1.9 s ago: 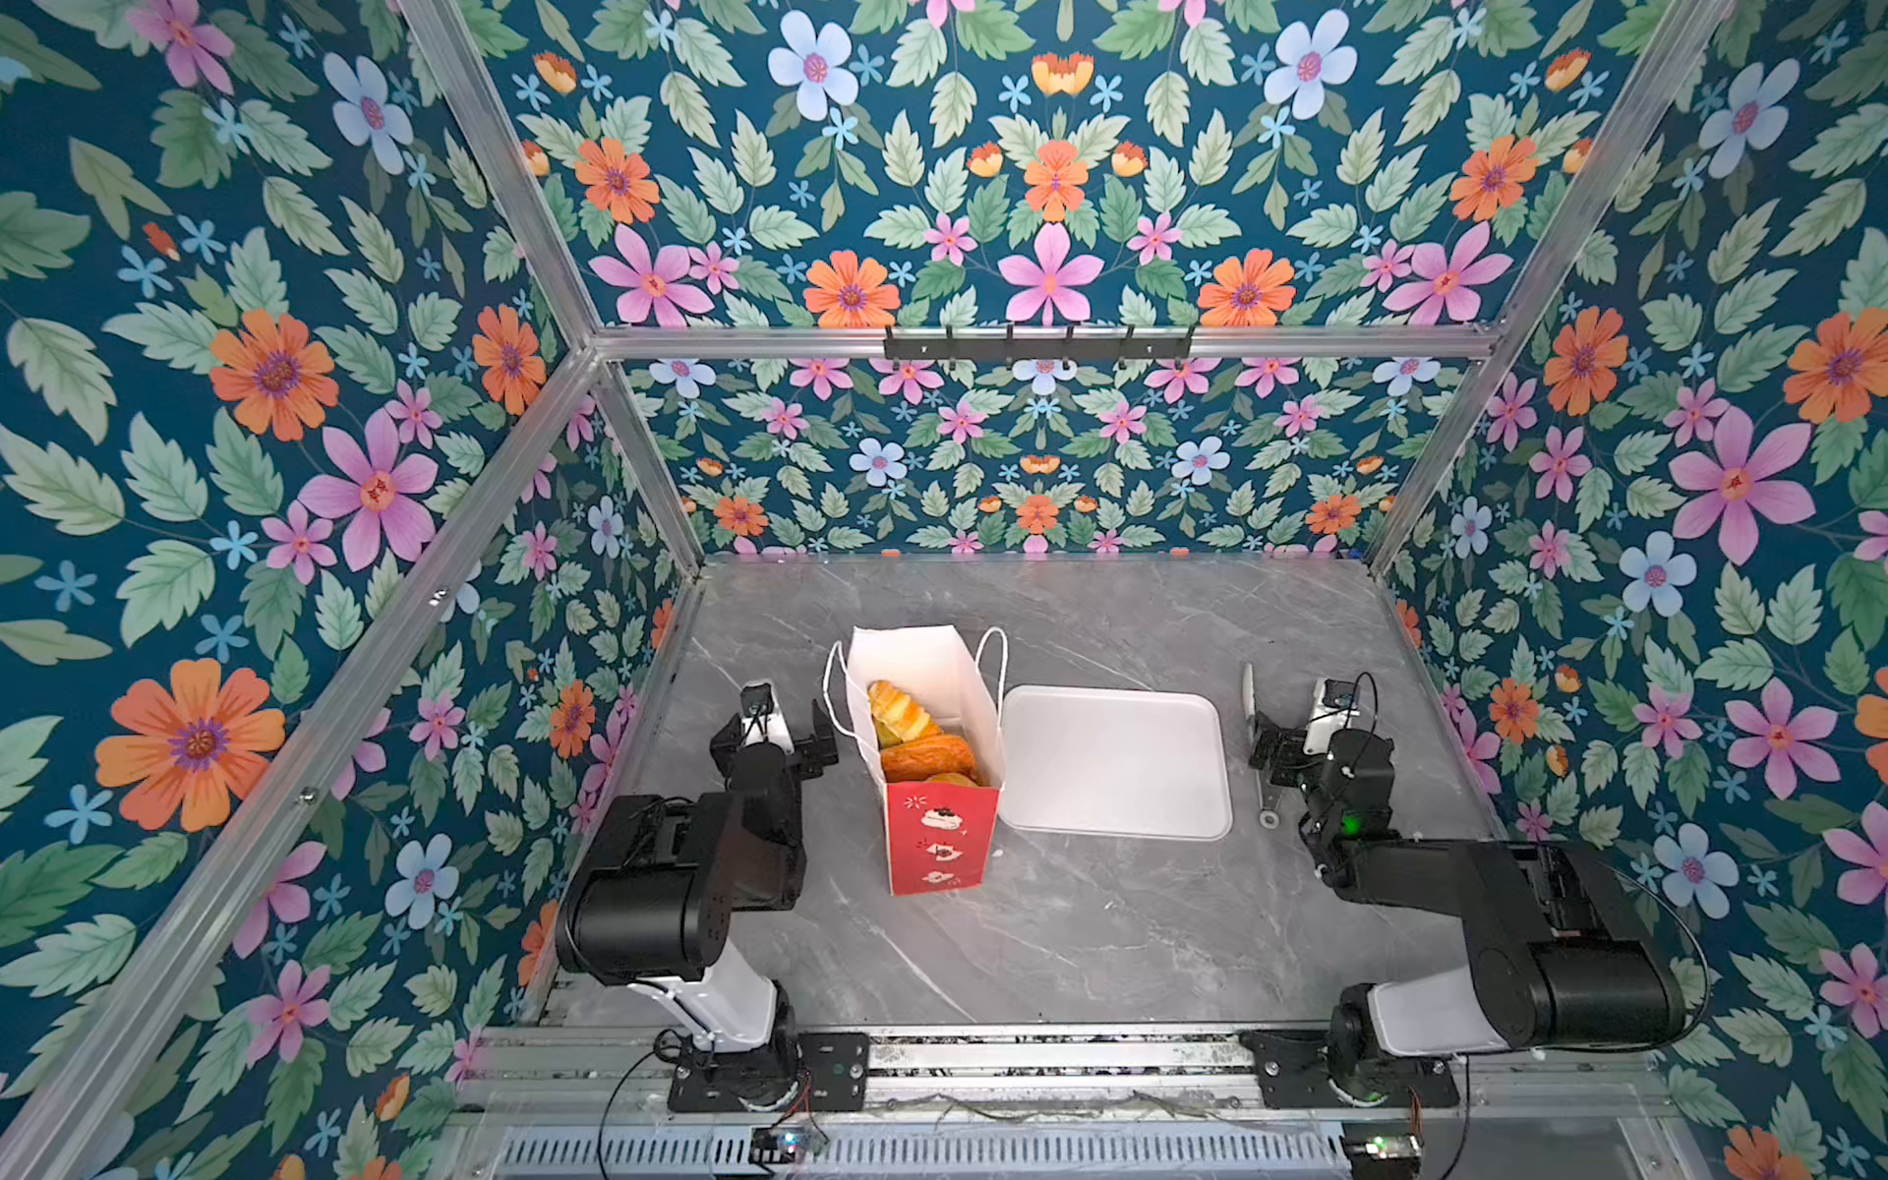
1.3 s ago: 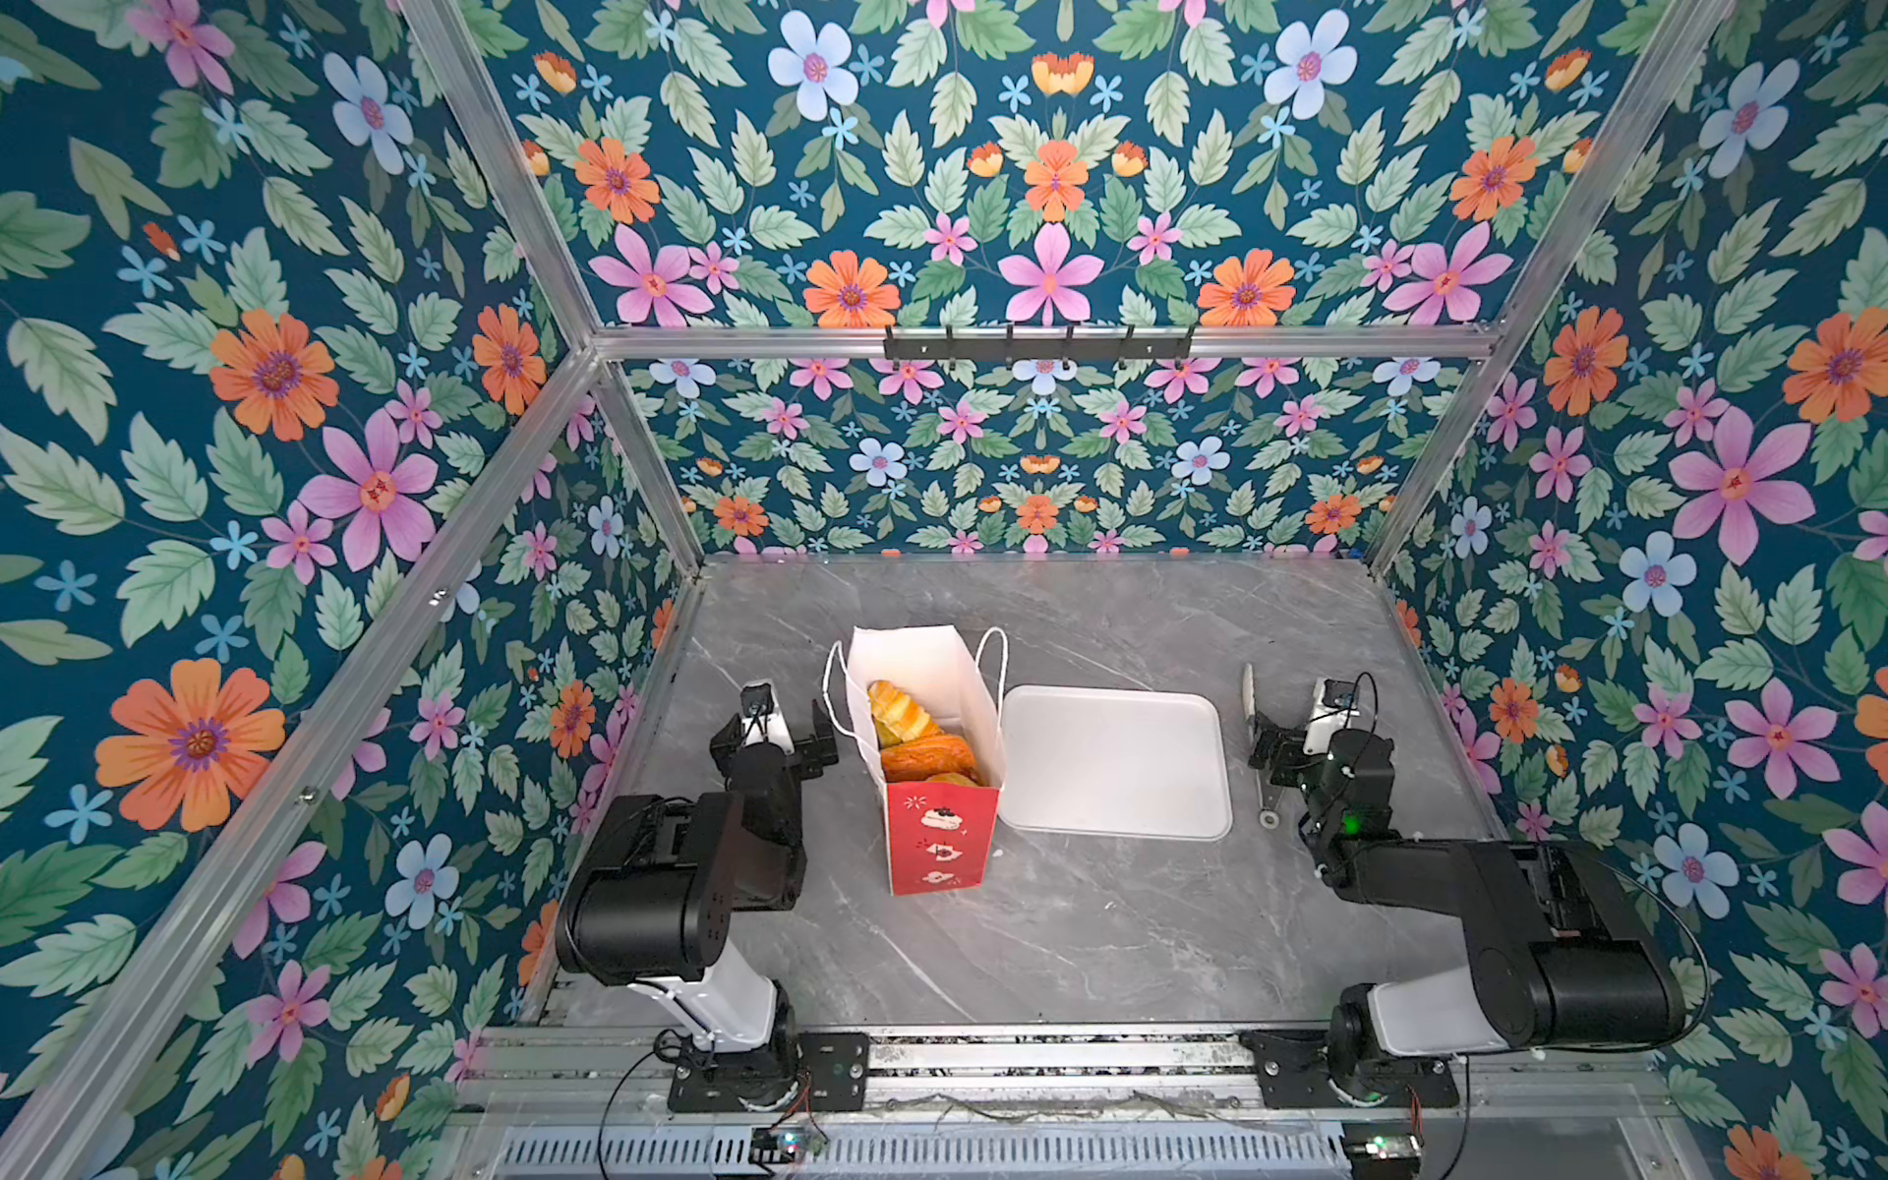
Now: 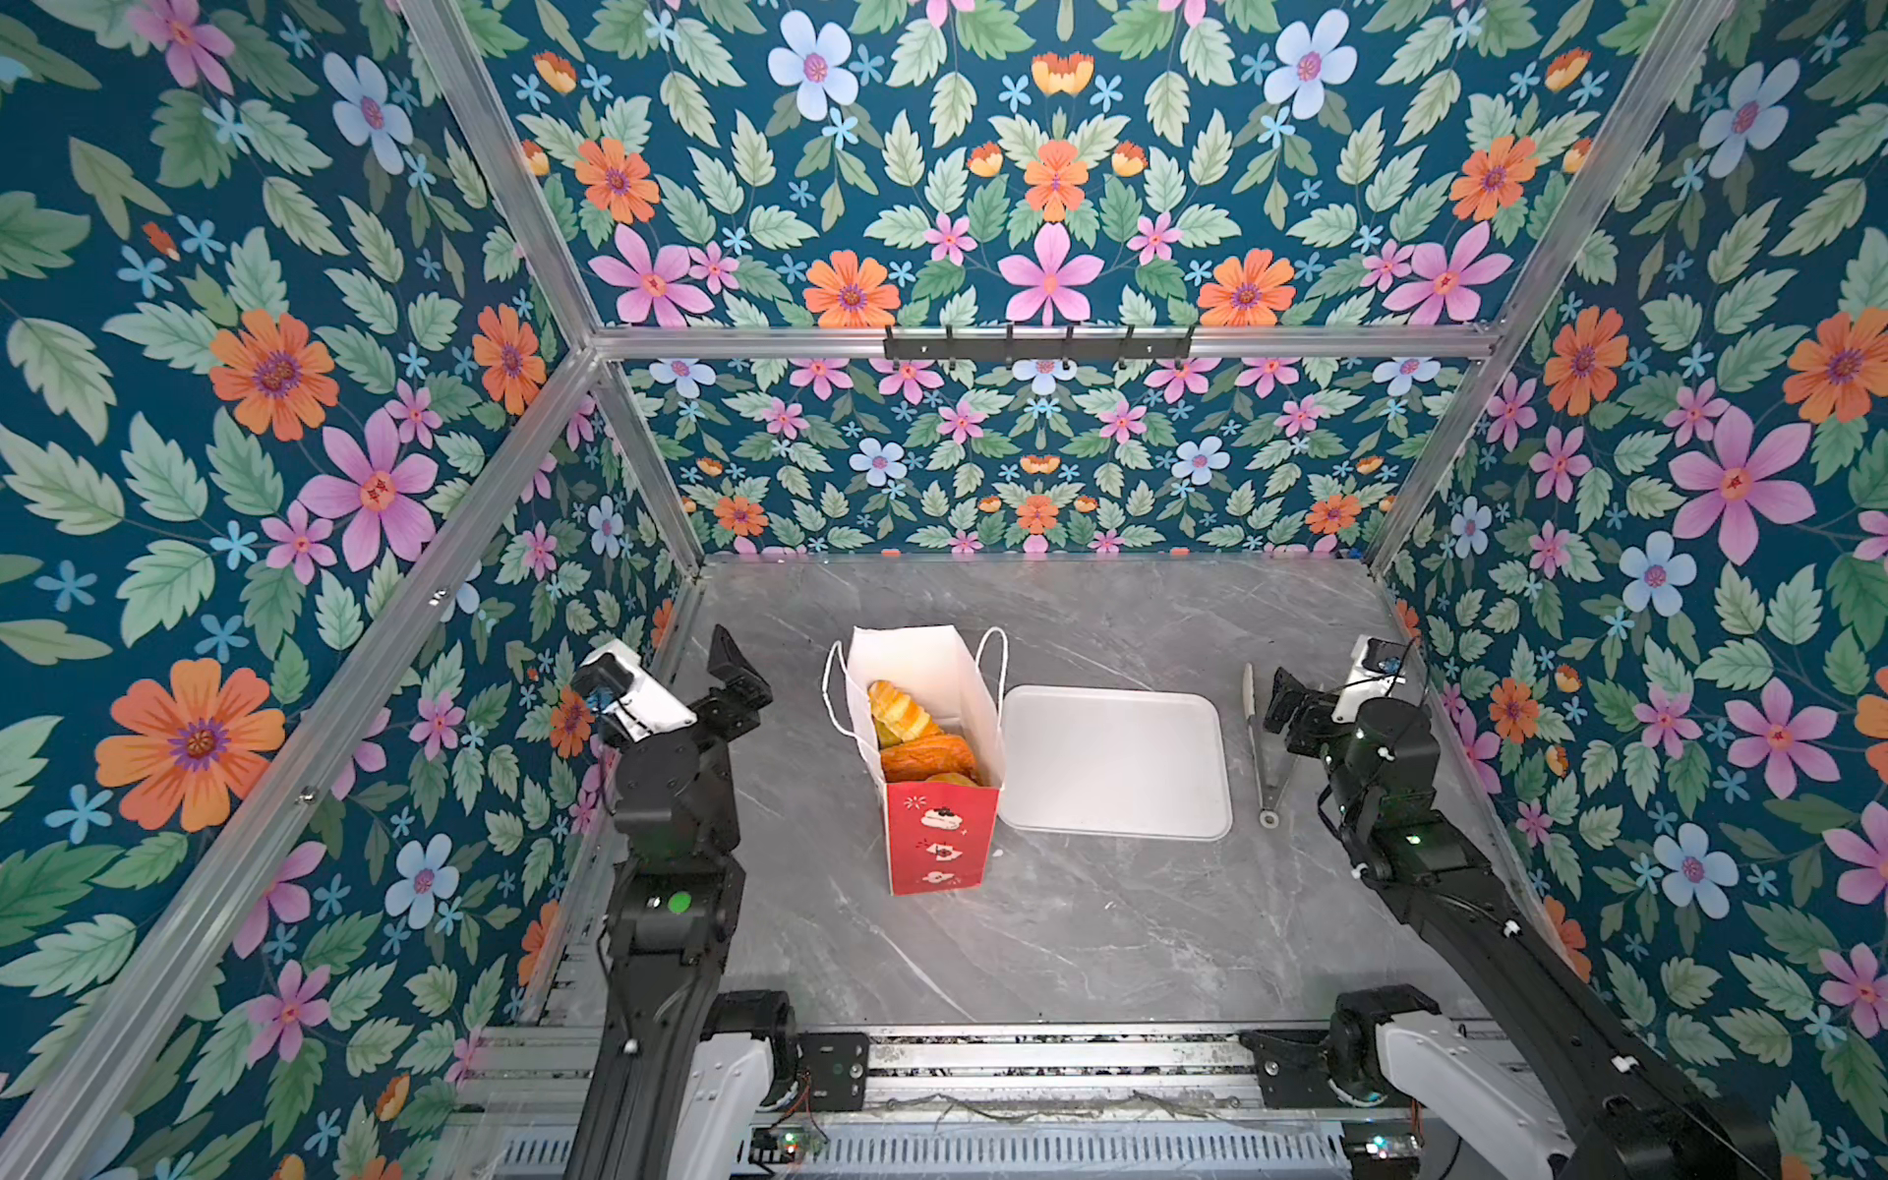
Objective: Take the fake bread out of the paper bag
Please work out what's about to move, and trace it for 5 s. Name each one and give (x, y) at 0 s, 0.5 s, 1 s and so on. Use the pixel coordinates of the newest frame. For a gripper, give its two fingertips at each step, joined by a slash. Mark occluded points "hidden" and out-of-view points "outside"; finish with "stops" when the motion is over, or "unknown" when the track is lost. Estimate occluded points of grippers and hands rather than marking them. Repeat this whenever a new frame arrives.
red and white paper bag: (926, 758) (926, 758) (926, 758) (926, 758) (929, 758) (932, 756) (921, 718) (930, 670) (953, 669) (982, 686) (979, 692)
triangular orange pastry: (929, 758) (929, 758) (929, 758) (929, 758) (929, 758) (932, 756) (917, 718) (927, 668) hidden hidden hidden
long ridged yellow bread: (903, 717) (903, 717) (903, 717) (903, 717) (905, 717) (908, 715) (906, 679) (919, 639) hidden hidden hidden
robot's left gripper: (652, 668)/(722, 630) (782, 708)/(837, 695) (809, 732)/(859, 719) (854, 715)/(903, 705) (854, 699)/(878, 692) (867, 692)/(867, 692) (877, 649)/(877, 649) (900, 564)/(900, 564) (945, 577)/(945, 577) (1003, 609)/(1003, 609) (1044, 640)/(1044, 640)
robot's right gripper: (1278, 675)/(1357, 692) (1255, 715)/(1332, 731) (1247, 735)/(1321, 753) (1239, 745)/(1313, 764) (1236, 745)/(1309, 762) (1235, 743)/(1307, 761) (1235, 745)/(1307, 763) (1243, 744)/(1317, 763) (1262, 757)/(1334, 785) (1243, 757)/(1313, 783) (1242, 763)/(1308, 790)

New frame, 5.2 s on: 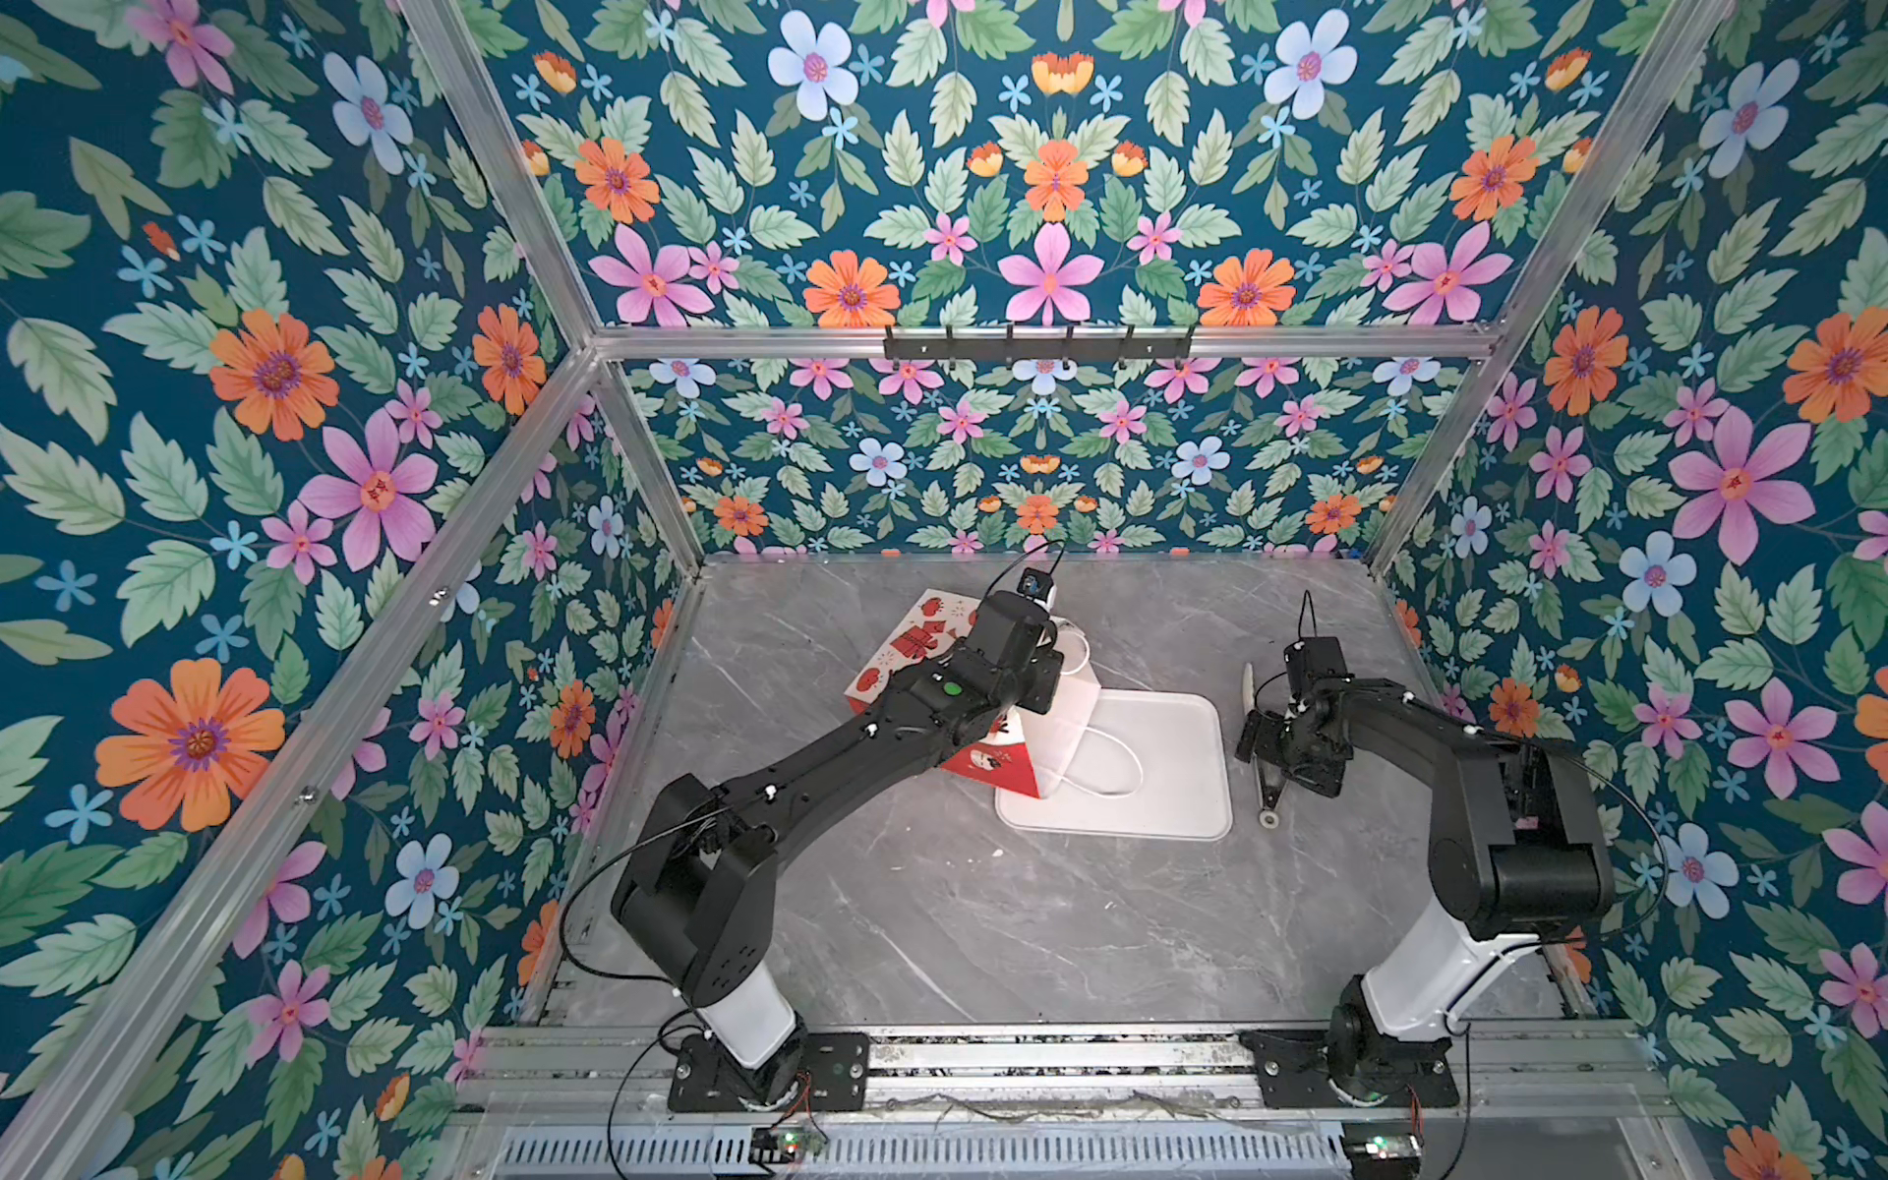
metal tongs with white tips: (1257, 743) (1286, 761) (1185, 811) (1130, 829) (1123, 821) (1121, 812) (1095, 798) (1063, 784) (1036, 772) (1018, 769) (1018, 774)
robot's left gripper: (1038, 654)/(1038, 654) (1028, 671)/(1028, 671) (1029, 663)/(1029, 663) (1023, 671)/(1023, 671) (1019, 678)/(1019, 678) (1018, 675)/(1018, 675) (1015, 679)/(1015, 679) (1015, 682)/(1015, 682) stops
robot's right gripper: (1242, 757)/(1300, 782) (1275, 780)/(1283, 784) (1158, 823)/(1168, 820) (1127, 857)/(1137, 852) (1124, 842)/(1140, 835) (1124, 837)/(1137, 832) (1092, 822)/(1113, 815) (1060, 798)/(1088, 789) (1042, 788)/(1070, 779) (1025, 787)/(1051, 779) (1022, 801)/(1047, 795)

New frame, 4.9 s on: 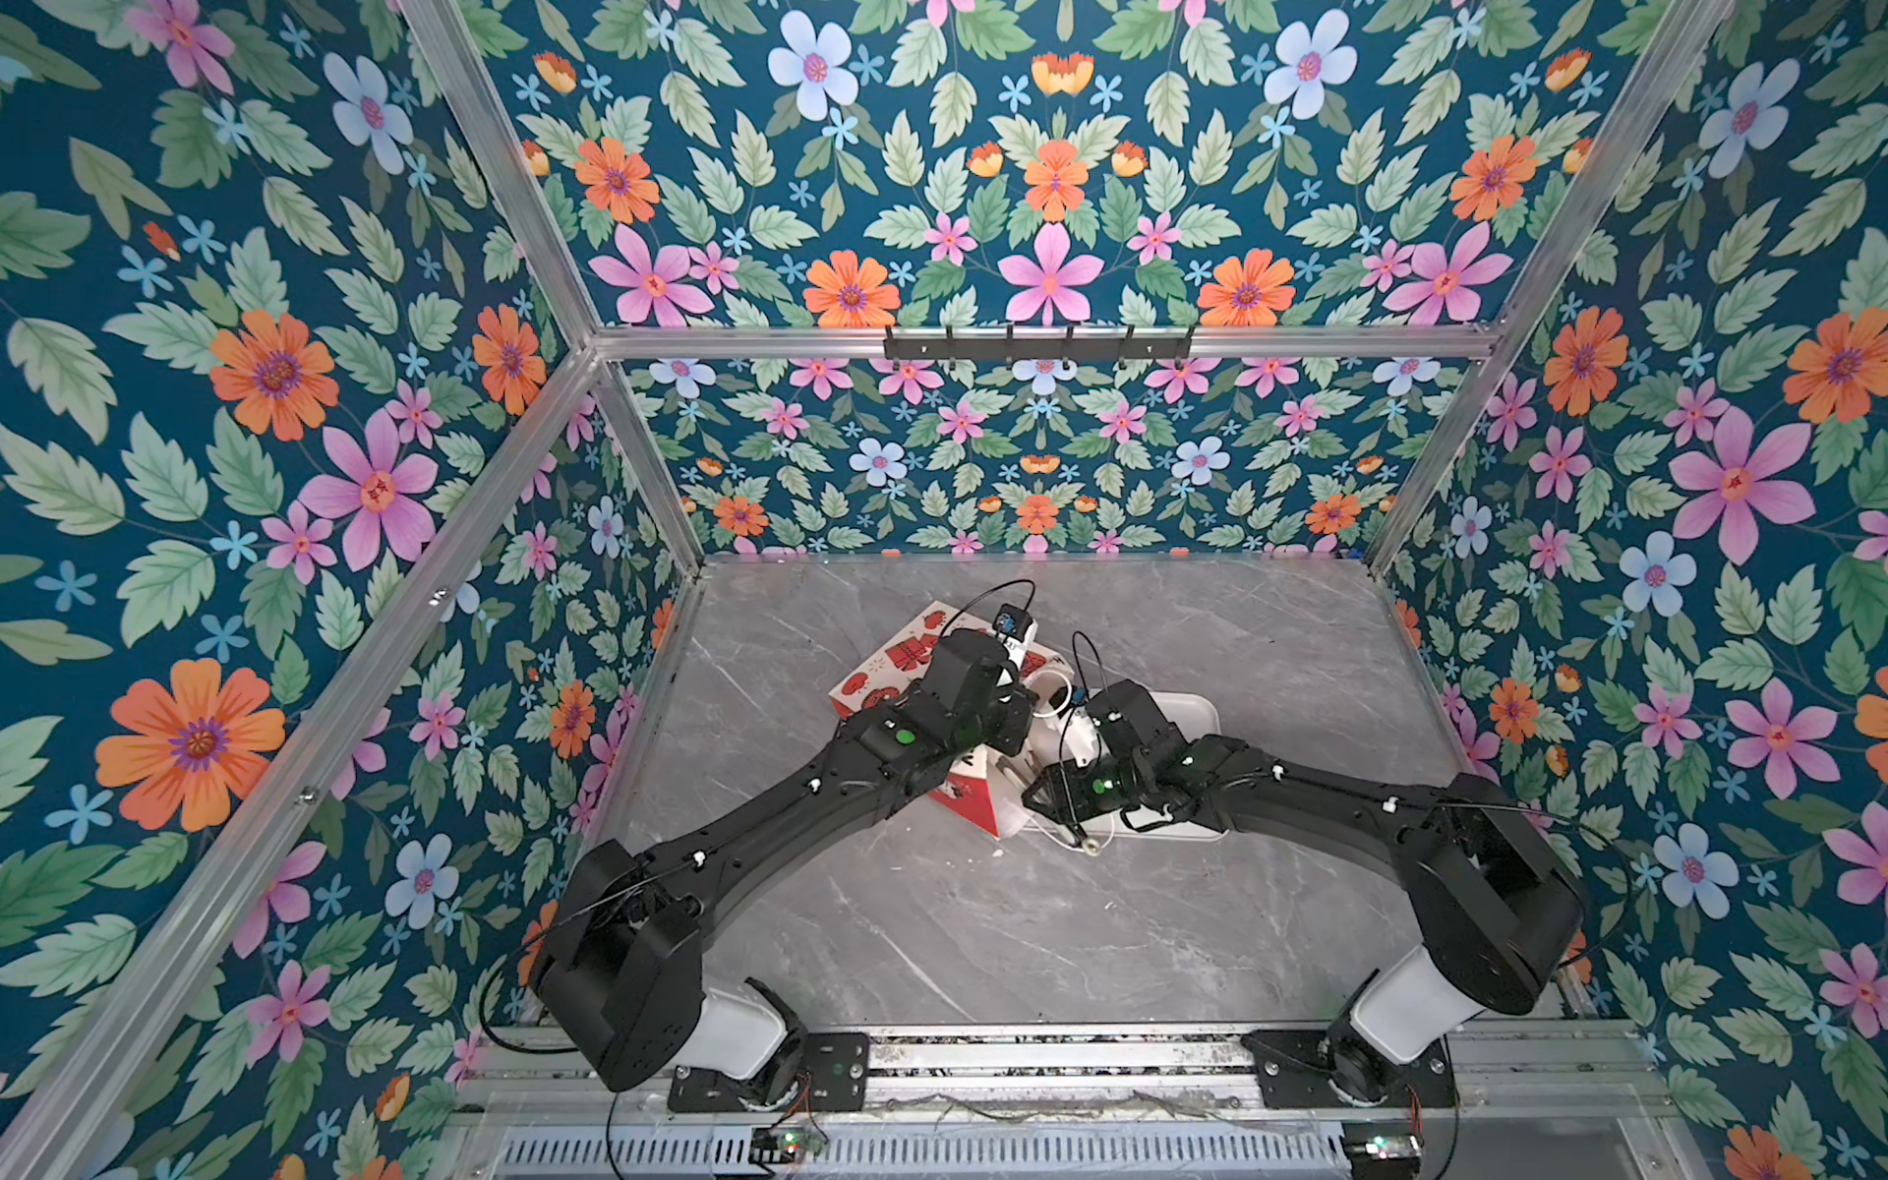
metal tongs with white tips: (1018, 773) (1018, 776) (1053, 782) (1110, 796) (1188, 810) (1226, 827) (1225, 814) (1215, 814) (1201, 829) (1223, 812) (1204, 804)
triangular orange pastry: hidden hidden hidden (1050, 723) (1111, 723) (1161, 752) (1163, 765) (1163, 766) (1165, 764) (1173, 747) (1165, 741)
robot's left gripper: (1024, 690)/(1024, 690) (1023, 692)/(1023, 692) (1017, 676)/(1017, 676) (1012, 658)/(1012, 658) (1000, 657)/(1000, 657) stops
robot's right gripper: (1025, 800)/(1049, 793) (1028, 797)/(1040, 794) (1050, 795)/(1063, 792) (1109, 817)/(1123, 816) (1176, 823)/(1190, 824) (1219, 847)/(1234, 853) (1218, 828)/(1240, 838) (1225, 803)/(1254, 815) (1192, 845)/(1218, 856) (1214, 829)/(1241, 842) (1192, 818)/(1219, 827)

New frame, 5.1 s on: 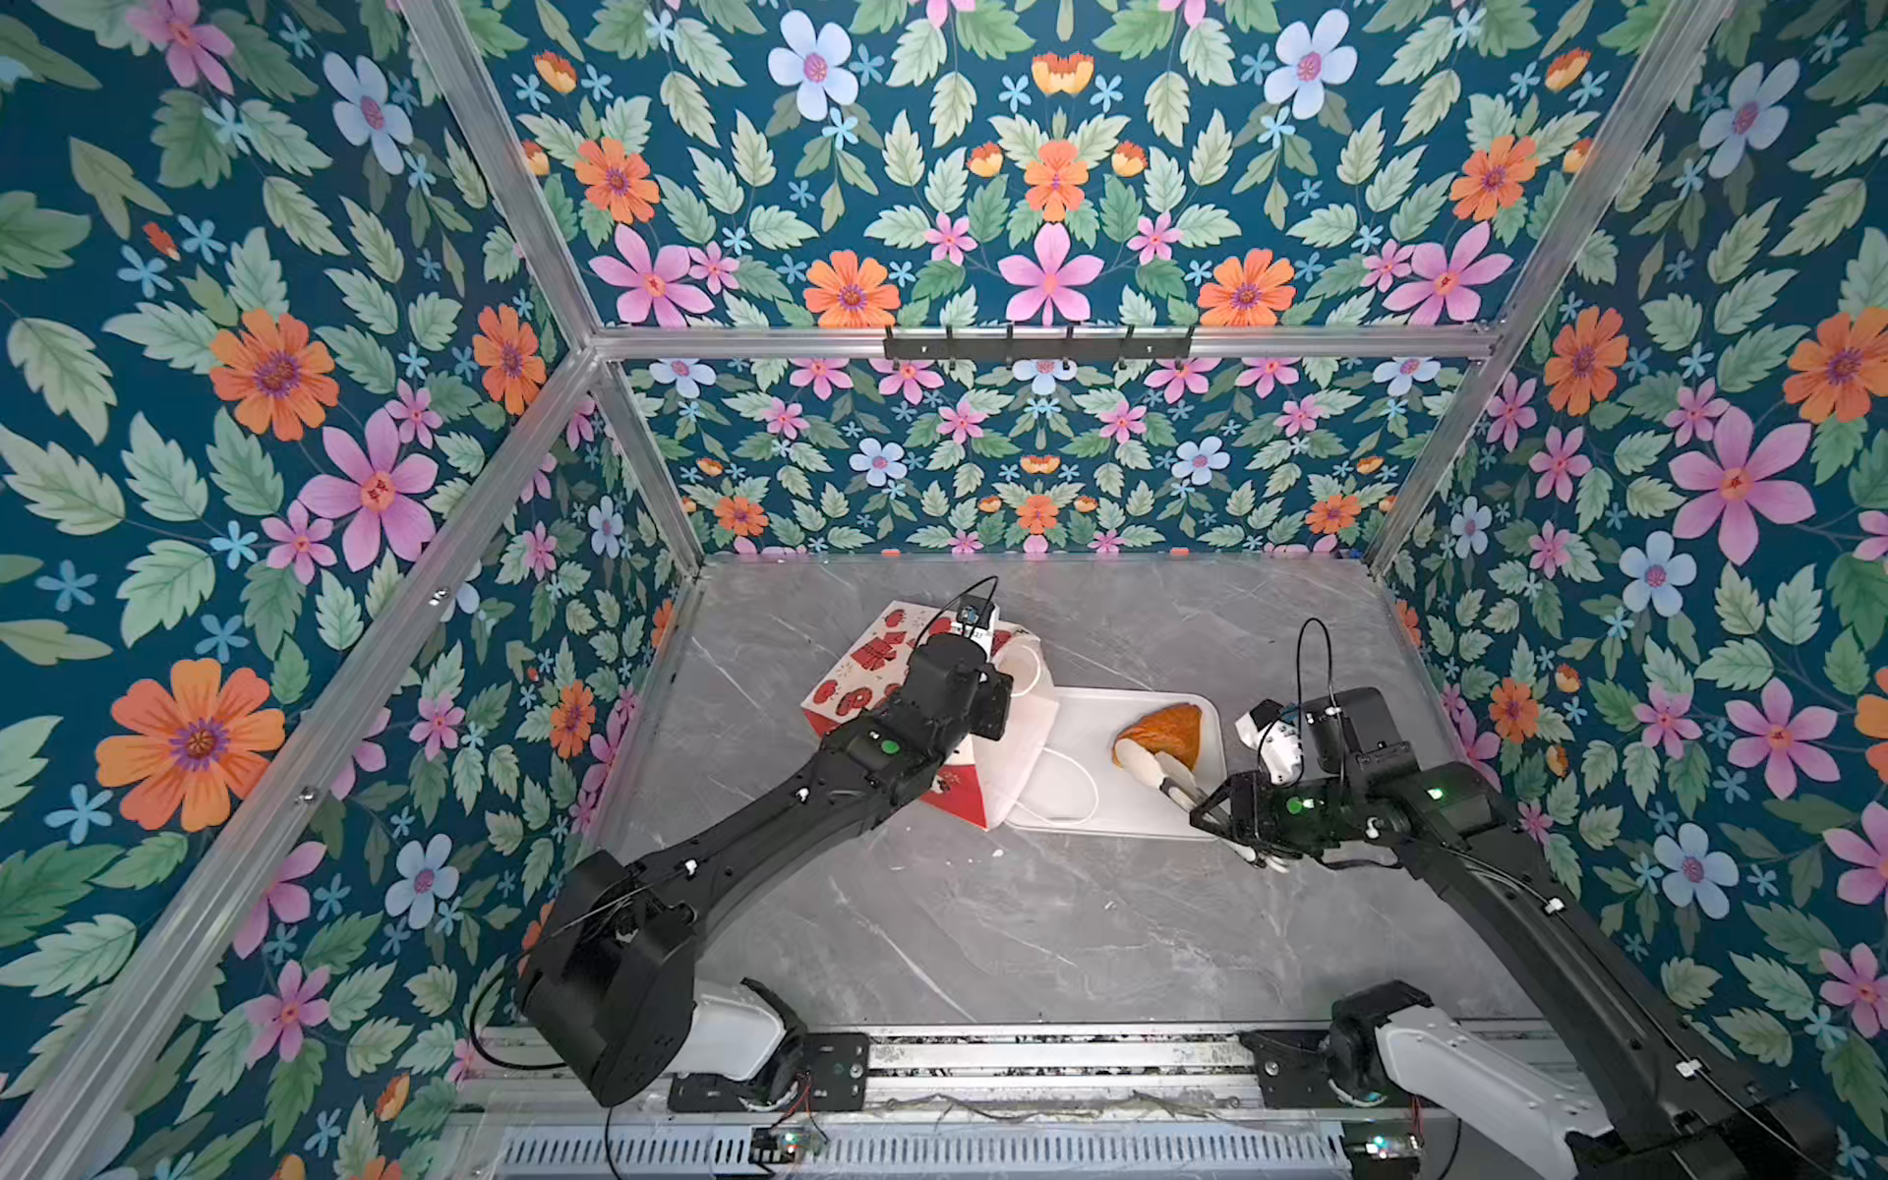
red and white paper bag: (932, 711) (932, 711) (932, 711) (932, 708) (935, 708) (919, 708) (903, 708) (883, 712) (860, 718) stops
metal tongs with white tips: (1198, 802) (1089, 770) (1035, 729) (1018, 717) (1056, 732) (1113, 738) (1169, 744) (1176, 755) (1150, 770) (1138, 801) (1132, 822)
long ridged yellow bread: hidden hidden hidden hidden (1006, 676) (1056, 678) (1107, 680) (1116, 698) (1098, 726) (1085, 743) (1083, 756)
robot's left gripper: (993, 668)/(993, 668) (995, 668)/(995, 668) (995, 671)/(995, 671) (998, 672)/(998, 672) (1000, 666)/(1000, 666) (996, 652)/(996, 652) (967, 656)/(967, 656) (927, 659)/(927, 659) (909, 667)/(909, 667) stops
robot's right gripper: (1190, 819)/(1217, 827) (1073, 787)/(1098, 787) (1028, 742)/(1052, 743) (1019, 729)/(1036, 731) (1046, 741)/(1061, 743) (1113, 771)/(1130, 772) (1177, 768)/(1199, 762) (1181, 761)/(1203, 752) (1137, 787)/(1159, 772) (1130, 830)/(1155, 812) (1126, 846)/(1154, 826)

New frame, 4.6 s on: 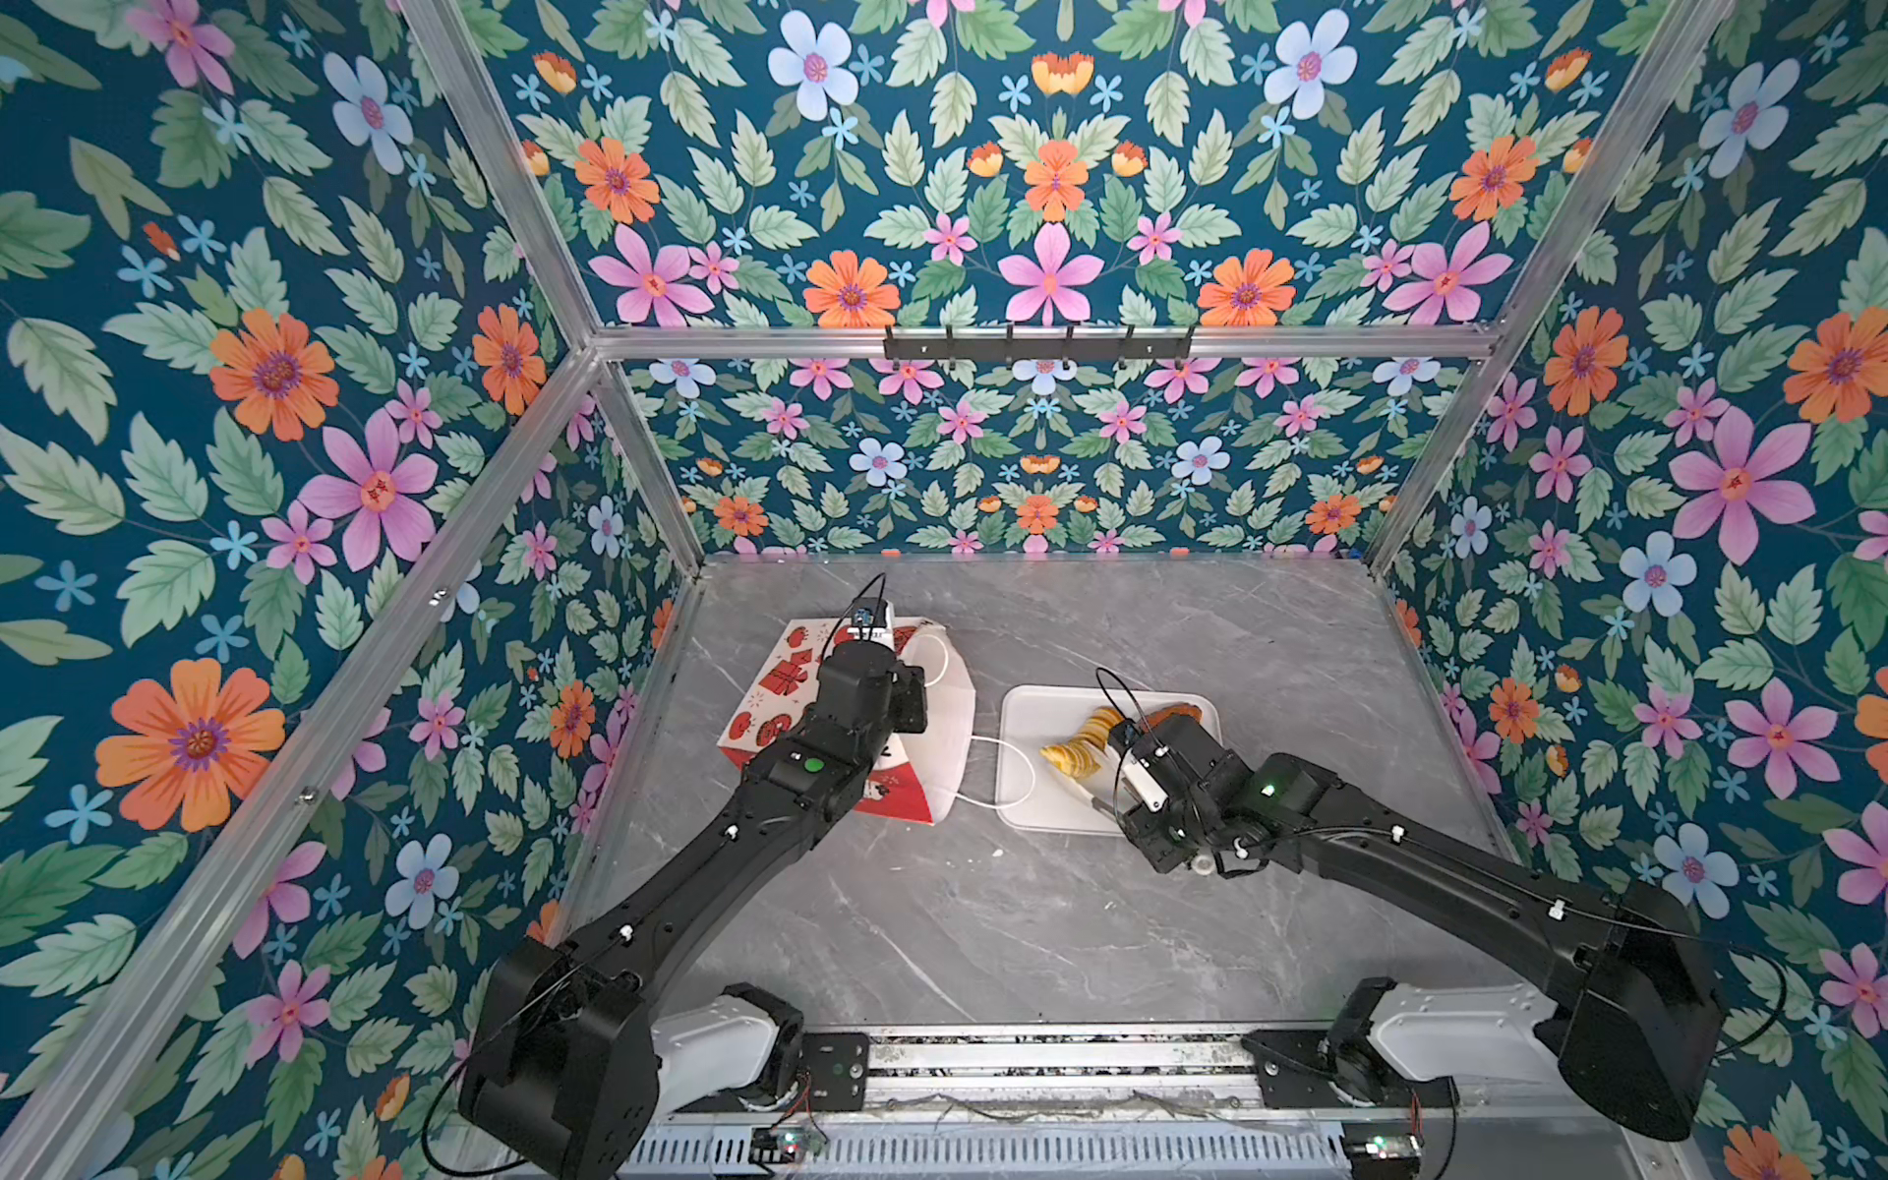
metal tongs with white tips: (1136, 808) (1131, 825) (1128, 846) (1126, 870) (1124, 894) (1124, 888) (1162, 851) (1233, 807) (1271, 802) stops
robot's right gripper: (1128, 836)/(1155, 817) (1126, 848)/(1155, 828) (1125, 858)/(1160, 837) (1121, 849)/(1158, 829) (1138, 875)/(1176, 859) (1144, 878)/(1158, 873) (1155, 852)/(1161, 850) (1287, 807)/(1295, 810) (1288, 806)/(1313, 819) (1260, 792)/(1310, 821) (1251, 819)/(1306, 846)

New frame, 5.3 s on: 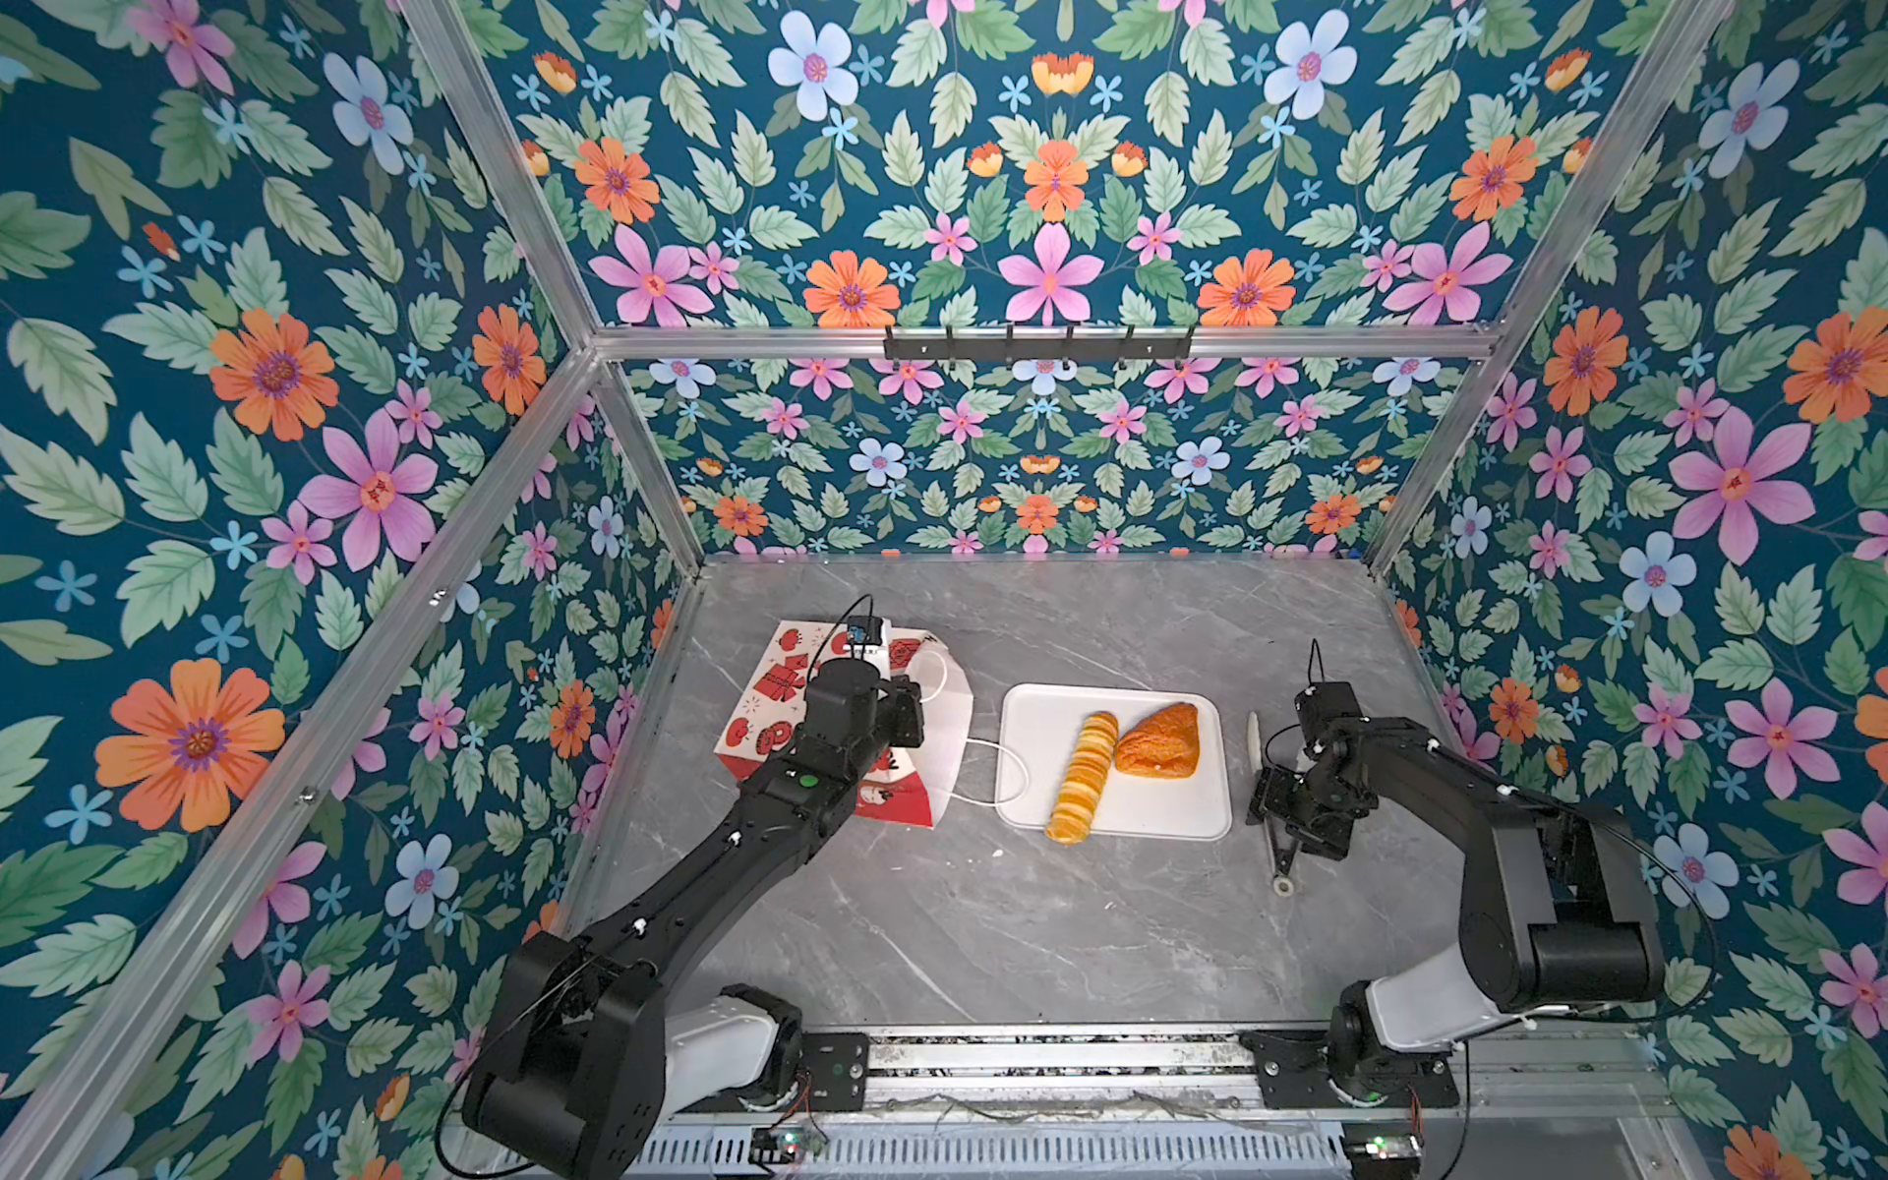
metal tongs with white tips: (1271, 802) (1265, 802) (1160, 783) (1063, 826) (1021, 823) (1015, 837) (1026, 819) (1002, 795) (989, 795) (981, 792) (977, 779)
robot's right gripper: (1249, 823)/(1301, 848) (1276, 838)/(1284, 841) (1165, 816)/(1176, 815) (1071, 868)/(1082, 860) (1030, 864)/(1041, 857) (1026, 862)/(1043, 850) (1034, 842)/(1050, 831) (1010, 821)/(1027, 807) (1005, 822)/(1023, 807) (990, 817)/(1008, 804) (984, 807)/(997, 798)

